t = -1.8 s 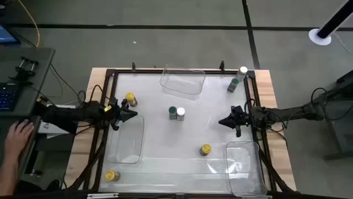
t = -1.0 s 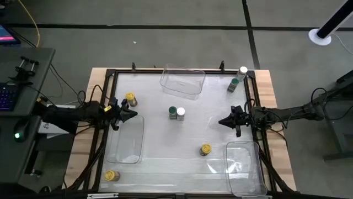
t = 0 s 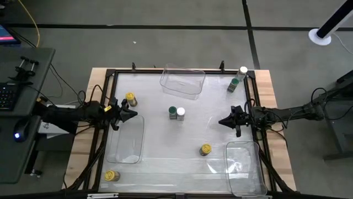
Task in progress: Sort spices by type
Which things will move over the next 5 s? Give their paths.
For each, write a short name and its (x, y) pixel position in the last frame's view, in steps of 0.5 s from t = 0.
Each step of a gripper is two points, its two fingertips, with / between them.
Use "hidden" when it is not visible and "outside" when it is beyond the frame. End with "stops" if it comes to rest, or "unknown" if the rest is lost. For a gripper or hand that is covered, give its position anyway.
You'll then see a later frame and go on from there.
green-capped spice jar: (233, 85) (233, 85) (233, 85) (233, 85) hidden hidden (233, 85) (233, 85) (233, 96) (232, 122) (231, 148)
robot's right gripper: (218, 122)/(218, 122) (218, 122)/(218, 122) (218, 122)/(218, 122) (223, 99)/(223, 99) (230, 80)/(232, 79) (230, 80)/(241, 79) (228, 82)/(239, 82) (229, 84)/(238, 85) (229, 82)/(236, 81) (228, 113)/(234, 110) (228, 151)/(230, 145)

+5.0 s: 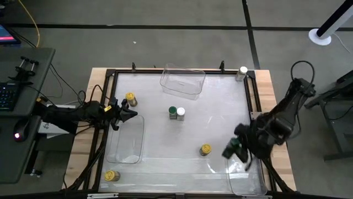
robot's right gripper: (228, 151)/(230, 145) (233, 161)/(234, 153) (230, 159)/(232, 151) (228, 156)/(230, 146) (231, 155)/(234, 145) (222, 147)/(226, 137) (180, 118)/(182, 107) (169, 115)/(169, 104) (172, 115)/(172, 105) stops

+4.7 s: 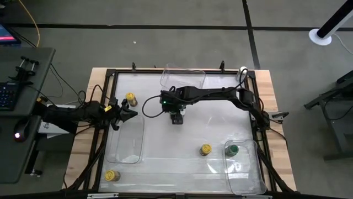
green-capped spice jar: (173, 113) hidden hidden hidden (236, 137) hidden hidden hidden hidden hidden hidden
robot's right gripper: (173, 116)/(172, 107) (173, 116)/(172, 108) (169, 112)/(169, 104) (199, 129)/(199, 121) (236, 139)/(239, 132) (248, 153)/(252, 146) (242, 153)/(244, 146) (238, 152)/(239, 145) (238, 152)/(239, 144) (238, 153)/(239, 143) (236, 149)/(237, 140)

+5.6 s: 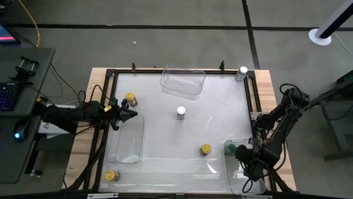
robot's right gripper: (246, 159)/(246, 159) (242, 155)/(242, 154) (232, 162)/(232, 162) (230, 157)/(230, 157) (232, 154)/(232, 154) (238, 157)/(238, 157) (228, 148)/(228, 148) (206, 131)/(206, 129) (203, 138)/(209, 126) (179, 109)/(189, 102) (173, 109)/(184, 104)

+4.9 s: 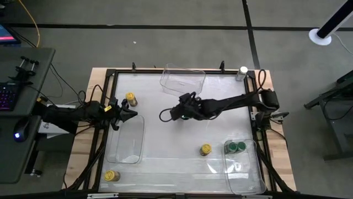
robot's right gripper: (173, 108)/(184, 103) (174, 112)/(185, 108) (175, 113)/(184, 109) (175, 110)/(181, 107) (187, 77)/(194, 75) (194, 79)/(200, 80) (196, 79)/(202, 80) (195, 79)/(204, 80) (194, 76)/(203, 76) (192, 81)/(196, 79) (196, 83)/(196, 83)

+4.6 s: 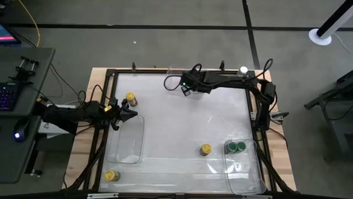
robot's right gripper: (195, 83)/(196, 82) (195, 83)/(195, 83) (197, 83)/(197, 83) (202, 83)/(202, 83) (209, 84)/(209, 84) (233, 74)/(233, 74) (237, 70)/(244, 71) (234, 67)/(245, 70) (237, 65)/(245, 67) (245, 67)/(245, 68) (243, 70)/(243, 70)

